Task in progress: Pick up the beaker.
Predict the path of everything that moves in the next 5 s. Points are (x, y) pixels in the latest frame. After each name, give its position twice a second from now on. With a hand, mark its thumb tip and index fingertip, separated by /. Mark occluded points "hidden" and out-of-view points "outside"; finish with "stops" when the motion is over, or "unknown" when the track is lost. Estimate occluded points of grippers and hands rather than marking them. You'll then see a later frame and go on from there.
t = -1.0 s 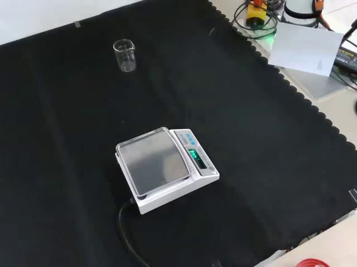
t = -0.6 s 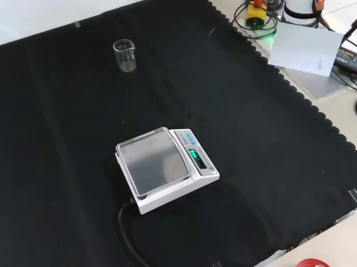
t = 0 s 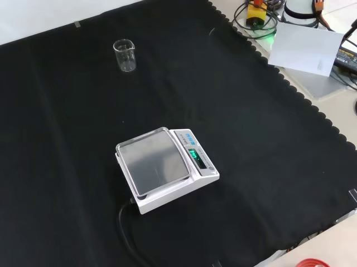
clear glass beaker: (125, 56) (125, 56) (125, 56) (125, 56) (125, 56) (125, 56) (125, 56) (123, 56) (124, 55) (122, 50) (120, 46)
white robot hand: outside outside (131, 0)/(167, 2) (125, 6)/(163, 19) (118, 14)/(157, 35) (106, 26)/(142, 45) (96, 38)/(132, 54) (100, 49)/(132, 61) (110, 50)/(134, 63) (108, 45)/(133, 59) (105, 40)/(132, 54)

